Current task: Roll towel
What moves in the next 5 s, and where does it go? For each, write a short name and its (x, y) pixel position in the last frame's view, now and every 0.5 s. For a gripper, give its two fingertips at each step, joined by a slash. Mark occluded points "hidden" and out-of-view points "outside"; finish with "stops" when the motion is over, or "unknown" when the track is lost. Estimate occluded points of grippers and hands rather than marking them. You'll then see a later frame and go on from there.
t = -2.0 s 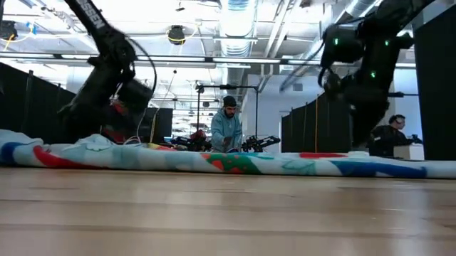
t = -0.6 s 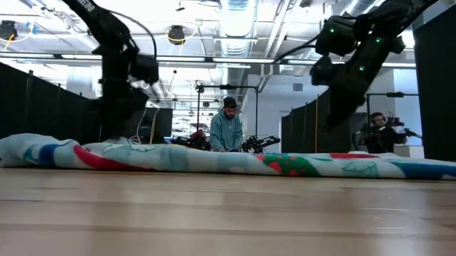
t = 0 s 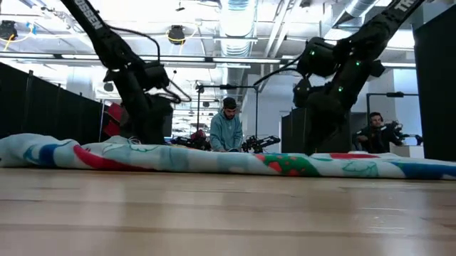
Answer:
left gripper: (152, 151)/(160, 151) (128, 148)/(134, 148) (112, 147)/(119, 147) (106, 139)/(113, 139) (101, 125)/(108, 124) (75, 137)/(83, 137) (38, 144)/(47, 143) (34, 134)/(42, 133) (15, 145)/(24, 145) (2, 144)/(12, 143) (0, 139)/(9, 138)
right gripper: (306, 155)/(311, 154) (313, 158)/(324, 157) (314, 156)/(324, 156) (313, 155)/(322, 154) (314, 157)/(322, 156) (313, 157)/(320, 157) (309, 156)/(316, 156) (305, 155)/(313, 155) (311, 158)/(322, 158) (318, 159)/(328, 159) (323, 159)/(329, 159)

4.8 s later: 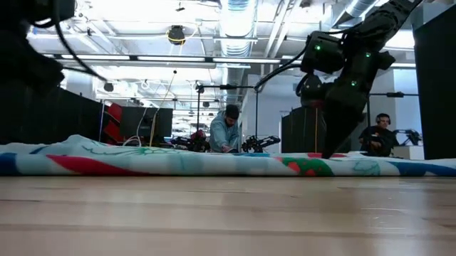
colorful patterned towel: (217, 161) (217, 161) (217, 163) (225, 163) (232, 163) (237, 164) (241, 164) (245, 165) stops
left gripper: (0, 131)/(9, 130) (0, 150)/(10, 149) (0, 153)/(0, 153) (42, 152)/(46, 152) (85, 152)/(93, 151) (120, 151)/(129, 151) (151, 151)/(158, 151) (125, 154)/(135, 154) (177, 118)/(183, 116) (200, 103)/(205, 100) (243, 105)/(249, 101)
right gripper: (322, 159)/(328, 159) (326, 159)/(332, 159) (340, 161)/(350, 161) (359, 162)/(370, 162) (377, 163)/(390, 163) (393, 164)/(405, 164) (406, 165)/(418, 165) (435, 141)/(446, 140) (437, 154)/(450, 154) (427, 167)/(453, 163) (428, 160)/(449, 155)

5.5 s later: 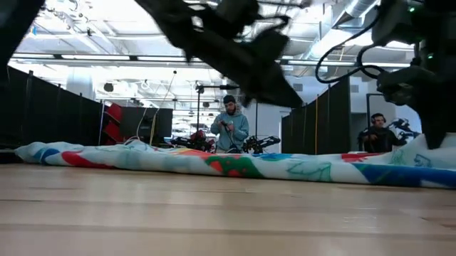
colorful patterned towel: (246, 163) (246, 161) (239, 159) (236, 159) stops
left gripper: (296, 108)/(302, 105) (299, 161)/(308, 159) (284, 161)/(293, 160) (280, 161)/(290, 160) (277, 161)/(286, 160) (271, 153)/(278, 151) (276, 155)/(283, 154) (281, 159)/(289, 158) (286, 163)/(295, 161) (291, 162)/(300, 161) (296, 162)/(305, 161)
right gripper: (432, 149)/(442, 144) (384, 146)/(392, 142) (341, 149)/(349, 147) (344, 134)/(353, 133) (348, 119)/(356, 118) (368, 124)/(373, 122) (333, 146)/(346, 145) (326, 150)/(337, 149) (319, 153)/(328, 152) (312, 153)/(321, 153) (305, 154)/(313, 153)

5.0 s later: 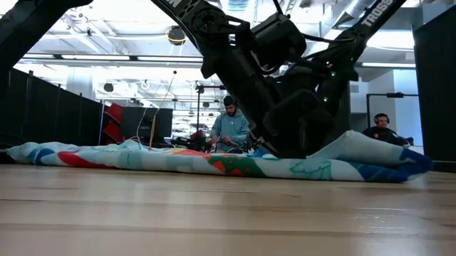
left gripper: (296, 162)/(305, 161) (297, 162)/(306, 161) (297, 162)/(306, 161) (300, 165)/(307, 163) (302, 166)/(308, 164) (302, 166)/(309, 164) (302, 166)/(309, 164) (298, 166)/(305, 164) (297, 152)/(304, 150) (300, 128)/(306, 125) (309, 161)/(316, 159)
right gripper: (305, 154)/(313, 153) (323, 152)/(332, 151) (336, 147)/(345, 147) (325, 146)/(334, 145) (330, 149)/(338, 149) (324, 151)/(333, 150) (337, 147)/(346, 146) (330, 153)/(339, 151) (325, 152)/(334, 150) (337, 140)/(346, 139) (323, 153)/(336, 152)

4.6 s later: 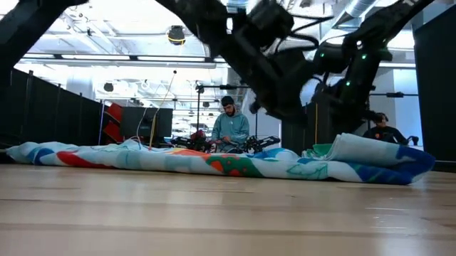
left gripper: (301, 129)/(307, 126) (308, 162)/(316, 159) (305, 162)/(313, 160) stops
right gripper: (331, 144)/(339, 144) (325, 152)/(336, 151) (327, 149)/(337, 148) (313, 149)/(322, 149) (326, 144)/(335, 144) (313, 153)/(322, 153) (326, 149)/(334, 148) (316, 152)/(324, 152) (327, 149)/(336, 149) (313, 153)/(326, 153) (311, 149)/(321, 150)

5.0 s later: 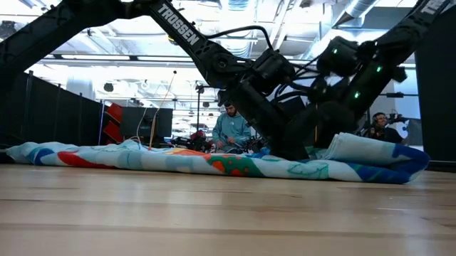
right gripper: (311, 149)/(321, 150) (344, 144)/(356, 145) (328, 147)/(338, 147) (319, 149)/(329, 149) (316, 151)/(326, 152) (317, 152)/(329, 153) (330, 152)/(343, 152) (325, 147)/(335, 148) (325, 143)/(333, 144) stops

